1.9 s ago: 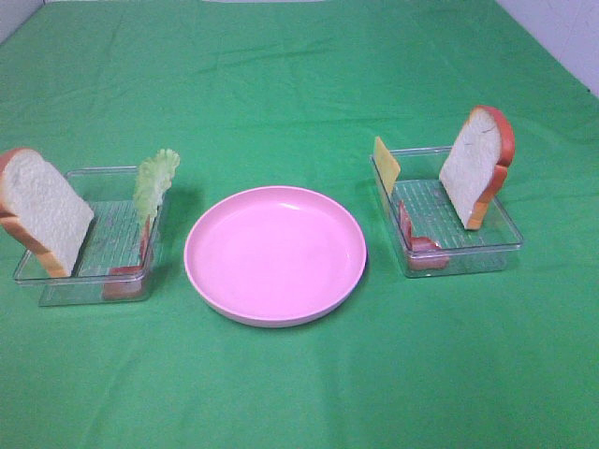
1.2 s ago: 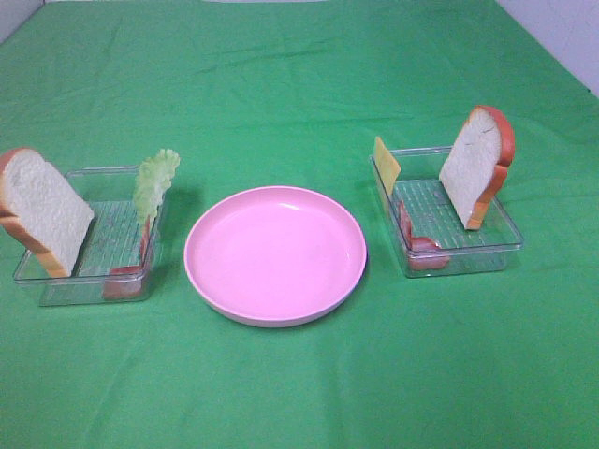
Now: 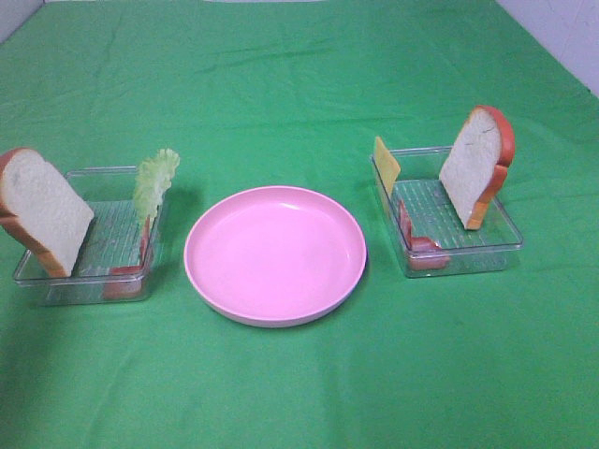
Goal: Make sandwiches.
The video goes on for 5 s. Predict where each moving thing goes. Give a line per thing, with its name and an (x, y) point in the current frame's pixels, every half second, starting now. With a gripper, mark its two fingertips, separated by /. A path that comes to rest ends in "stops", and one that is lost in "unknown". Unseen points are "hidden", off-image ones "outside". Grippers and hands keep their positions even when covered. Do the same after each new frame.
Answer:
white bread slice: (40, 211) (40, 211) (40, 211) (40, 211) (38, 197) (35, 181) (30, 134) (65, 50) (198, 76) (303, 189) (306, 229)
black robot gripper: outside (0, 180)/(16, 174) (0, 187)/(53, 180) (0, 198)/(64, 192) (6, 183)/(52, 178) (12, 165)/(39, 161) (11, 113)/(21, 110) (41, 15)/(47, 12) (171, 44)/(187, 40) (286, 164)/(300, 160) (291, 207)/(305, 204)

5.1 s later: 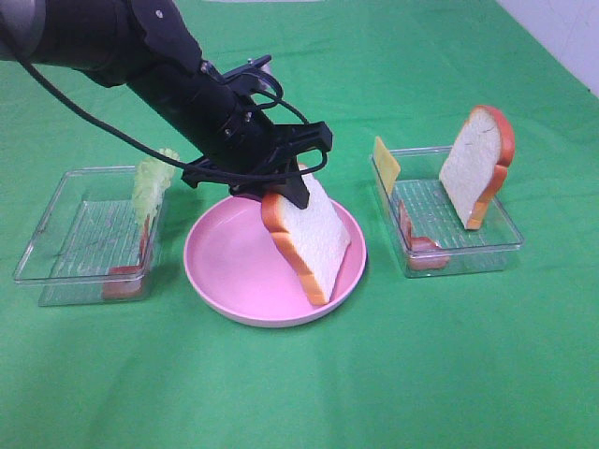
white bread slice: (306, 234) (297, 239) (286, 239) (278, 249) (275, 255) stops
black robot gripper: (291, 211)/(305, 209) (290, 213)/(306, 209) (247, 195)/(315, 190) (182, 111)/(273, 123) (138, 71)/(232, 89) (118, 87)/(210, 96) (107, 116)/(196, 116) (126, 171)/(208, 171) (129, 186)/(211, 186) (136, 187)/(200, 188) (145, 186)/(184, 187)

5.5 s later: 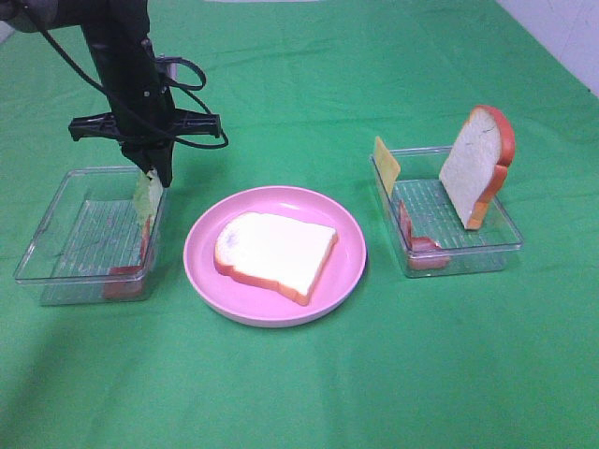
green lettuce leaf: (149, 189) (151, 145) (153, 102) (237, 138) (321, 175) (309, 235) (298, 244) (288, 249) (282, 251) stops
black robot gripper: (155, 184)/(167, 187) (153, 135)/(163, 137) (151, 85)/(159, 87) (236, 121)/(244, 124) (322, 157)/(329, 161) (307, 219)/(314, 223) (290, 228)/(296, 232) (273, 233)/(278, 236) (226, 206)/(302, 230) (229, 181)/(309, 206) (169, 113)/(263, 131)

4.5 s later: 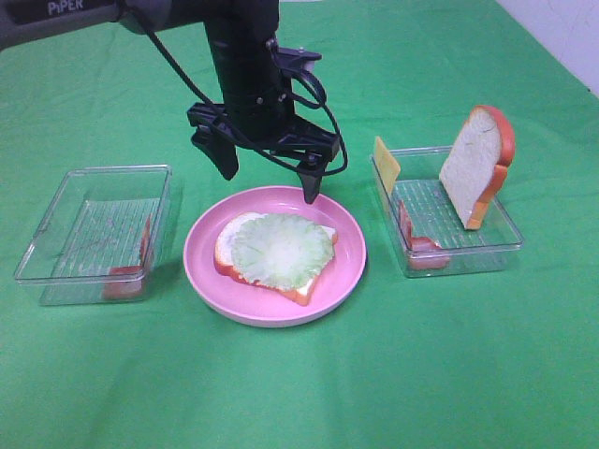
black robot gripper: (229, 180)/(310, 204) (165, 114)/(259, 132) (92, 141)/(201, 151) (71, 155)/(186, 155) (88, 190)/(198, 189) (95, 221)/(199, 226) (101, 237)/(203, 243) (101, 245)/(202, 253) (115, 249)/(186, 255) (132, 250)/(168, 254) (144, 248)/(150, 250)

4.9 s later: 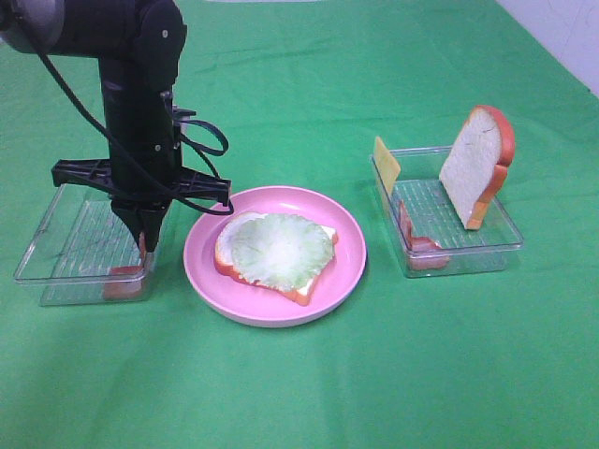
bacon strip: (135, 266) (137, 249) (139, 233) (166, 137) (250, 120) (274, 182) (298, 244) (286, 249) (280, 250) (275, 251) (273, 251)
black robot gripper: (144, 250)/(151, 252) (140, 234)/(146, 237) (137, 219)/(142, 222) (155, 116)/(161, 118) (243, 97)/(250, 98) (261, 159)/(268, 159) (279, 220)/(286, 220) (259, 224)/(265, 225) (249, 220)/(263, 222) (220, 195)/(277, 207) (177, 114)/(266, 130)

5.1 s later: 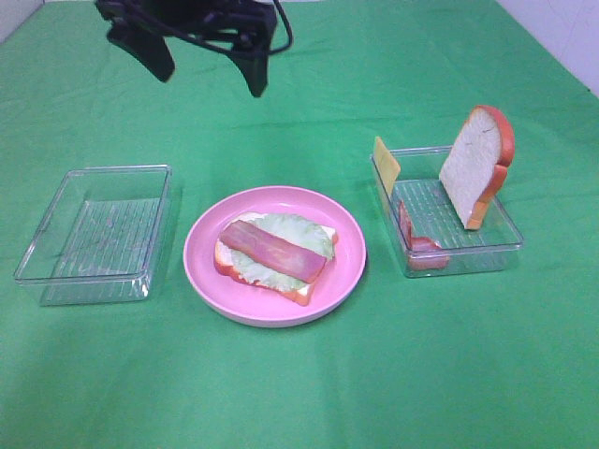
black robot gripper: (165, 81)/(256, 96) (0, 51)/(76, 61) outside outside outside outside outside outside outside outside outside

